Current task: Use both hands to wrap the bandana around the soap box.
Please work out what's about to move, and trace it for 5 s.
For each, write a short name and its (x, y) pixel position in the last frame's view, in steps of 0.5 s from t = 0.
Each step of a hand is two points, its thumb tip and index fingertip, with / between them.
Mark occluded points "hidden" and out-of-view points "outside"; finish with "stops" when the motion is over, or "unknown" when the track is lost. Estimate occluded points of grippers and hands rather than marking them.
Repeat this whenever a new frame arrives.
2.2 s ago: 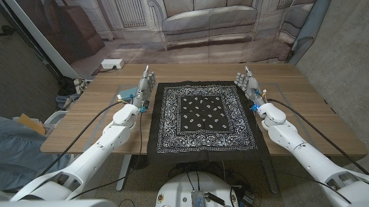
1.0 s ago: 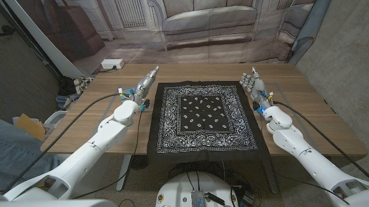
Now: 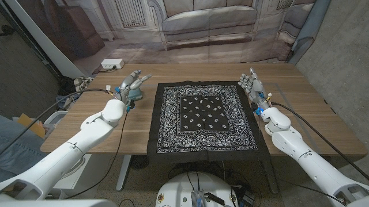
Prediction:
left robot hand: (151, 75)/(141, 71) (149, 79)/(137, 71) (147, 82)/(133, 71) (144, 85)/(129, 71) (139, 87)/(127, 73) (136, 89)/(125, 75) (135, 90)/(125, 78) (135, 94)/(126, 81) (136, 98)/(128, 83) (137, 99)/(130, 84) (137, 99)/(131, 85)
right robot hand: (251, 68)/(242, 74) (256, 67)/(245, 73) (260, 66)/(248, 72) (263, 65)/(251, 71) (265, 65)/(252, 70) (265, 64)/(252, 70) (264, 64)/(251, 70) (264, 65)/(251, 71) stops

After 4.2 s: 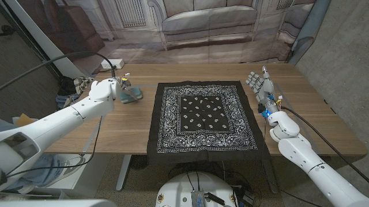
teal soap box: (131, 95) (131, 95) (130, 95) (130, 95) (133, 92) (146, 89) (164, 85) (181, 85) (193, 88) (197, 95) (200, 103)
left robot hand: (137, 99)/(129, 84) (137, 99)/(130, 85) (137, 99)/(132, 85) (137, 99)/(133, 86) (140, 97)/(137, 83) (152, 95)/(152, 81) (168, 92)/(172, 78) (183, 92)/(189, 78) (192, 95)/(203, 82) (194, 102)/(207, 89) (196, 111)/(210, 97)
right robot hand: (264, 66)/(251, 72) (264, 67)/(251, 73) (265, 67)/(252, 73) (265, 67)/(253, 74) (266, 69)/(253, 75) (273, 70)/(259, 75) (284, 71)/(268, 76) (290, 72)/(274, 77) (293, 72)/(276, 76) (292, 72)/(275, 76) (290, 73)/(273, 77)

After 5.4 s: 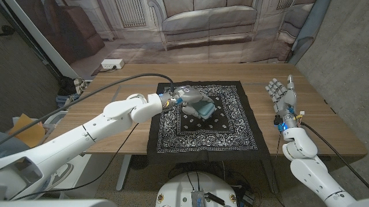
teal soap box: (204, 108) (205, 114) (204, 119) (204, 122) stops
left robot hand: (199, 117)/(214, 102) (201, 123)/(217, 109) (200, 127)/(216, 115) (199, 130)/(216, 119) (200, 131)/(216, 119) (200, 131)/(216, 118) (200, 130)/(216, 115) (199, 125)/(216, 110) (199, 115)/(211, 99) (199, 105)/(204, 87) (194, 96)/(195, 79)
right robot hand: (290, 75)/(274, 79) (291, 78)/(275, 82) (289, 79)/(273, 83) (287, 80)/(271, 84) (287, 81)/(271, 85) (288, 81)/(272, 84) (288, 81)/(272, 84) (288, 82)/(271, 85) (288, 83)/(271, 86) (285, 83)/(269, 86) (285, 83)/(267, 86)

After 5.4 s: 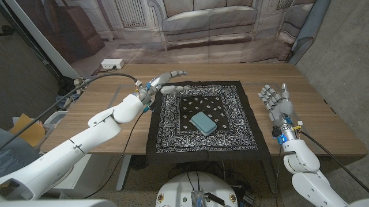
left robot hand: (189, 88)/(187, 73) (182, 81)/(177, 70) (175, 75)/(168, 67) (177, 71)/(169, 64) (180, 68)/(172, 61) (182, 64)/(174, 57) (182, 62)/(174, 56) (183, 59)/(174, 52) (184, 54)/(175, 47) (183, 50)/(175, 43) (182, 49)/(174, 41)
right robot hand: (284, 83)/(266, 86) (288, 86)/(270, 88) (292, 89)/(274, 90) (295, 92)/(278, 92) (298, 97)/(283, 94) (286, 108)/(285, 99) (277, 123)/(281, 107) (268, 139)/(276, 116) (262, 151)/(270, 124) (257, 159)/(263, 132) (253, 162)/(257, 135)

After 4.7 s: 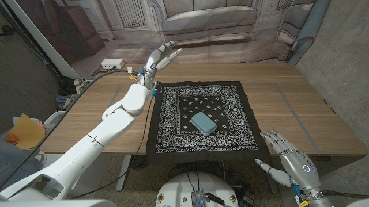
left robot hand: (183, 49)/(174, 42) (182, 48)/(174, 41) (182, 48)/(174, 41) (182, 47)/(175, 41) (180, 48)/(174, 42) (178, 50)/(172, 44) (176, 52)/(170, 46) (181, 62)/(173, 54) (189, 77)/(178, 64) (193, 95)/(184, 75) (192, 108)/(183, 87)
right robot hand: (255, 160)/(260, 133) (252, 163)/(255, 137) (252, 166)/(253, 142) (254, 168)/(253, 148) (255, 163)/(254, 149) (258, 158)/(256, 149) (258, 149)/(255, 145) (254, 139)/(253, 136) (252, 131)/(251, 129) (250, 126)/(249, 124) (246, 122)/(246, 120)

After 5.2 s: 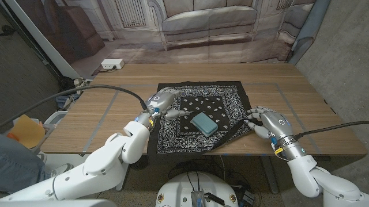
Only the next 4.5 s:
left robot hand: (192, 113)/(183, 91) (182, 125)/(178, 102) (177, 134)/(175, 109) (174, 143)/(172, 116) (173, 153)/(172, 124) (172, 160)/(172, 131) (172, 165)/(172, 135) (172, 165)/(174, 140) (171, 159)/(172, 144) (167, 150)/(169, 143)
right robot hand: (244, 121)/(244, 118) (240, 118)/(239, 115) (235, 114)/(235, 111) (232, 111)/(231, 108) (228, 108)/(228, 105) (225, 106)/(225, 103) stops

